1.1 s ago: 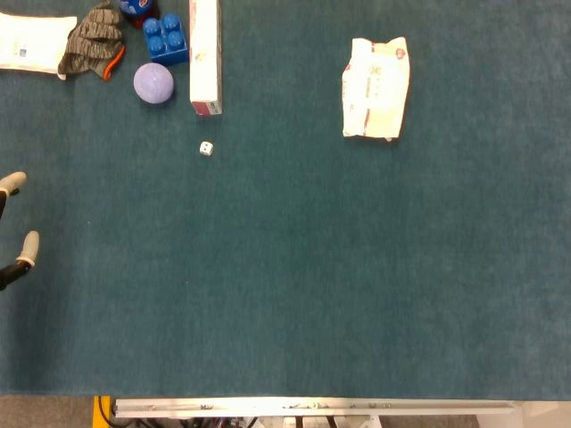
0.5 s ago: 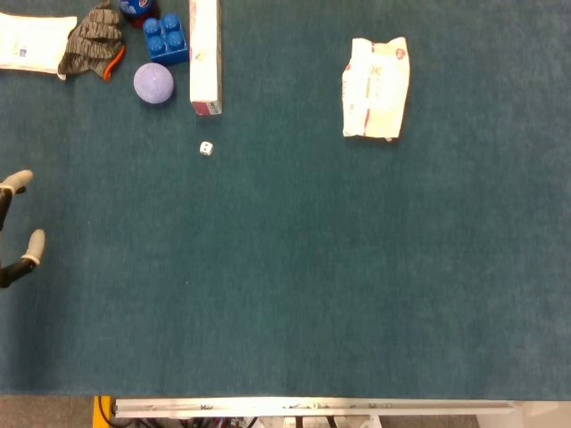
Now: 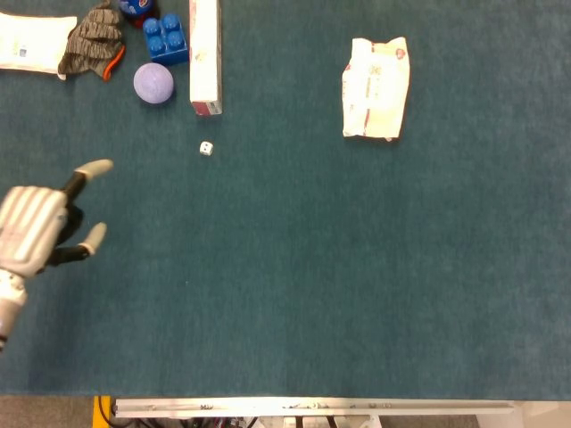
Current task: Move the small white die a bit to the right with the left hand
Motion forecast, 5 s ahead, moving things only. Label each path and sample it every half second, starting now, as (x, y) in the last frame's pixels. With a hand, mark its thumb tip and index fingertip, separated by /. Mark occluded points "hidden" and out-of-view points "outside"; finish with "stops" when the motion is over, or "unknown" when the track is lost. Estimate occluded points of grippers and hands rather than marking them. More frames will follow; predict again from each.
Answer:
small white die: (206, 148) (206, 148) (206, 148) (206, 148) (206, 148) (206, 148) (206, 148) (208, 160) (211, 175) (213, 179) (217, 183)
left robot hand: (102, 226)/(111, 164) (155, 194)/(181, 151) (186, 169)/(211, 133) (199, 162)/(220, 130) (200, 163)/(220, 137) (198, 163)/(217, 139) (195, 161)/(213, 136) (191, 174)/(209, 151) (191, 186)/(210, 164) (190, 187)/(210, 164) (196, 200)/(215, 179)

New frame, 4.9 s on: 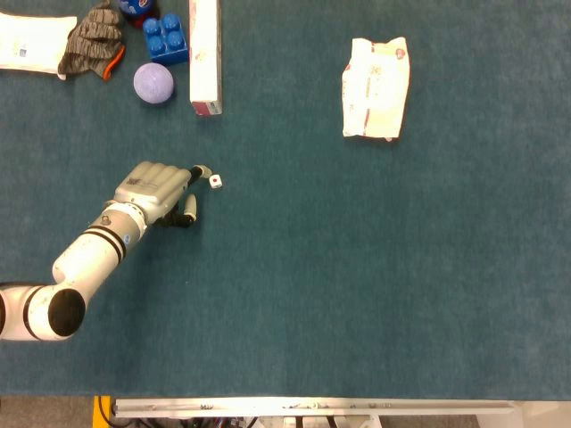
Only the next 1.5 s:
small white die: (215, 181) (227, 192) stops
left robot hand: (192, 196)/(211, 175) (211, 215)/(233, 194) (174, 190)/(191, 141) (62, 199)/(37, 127)

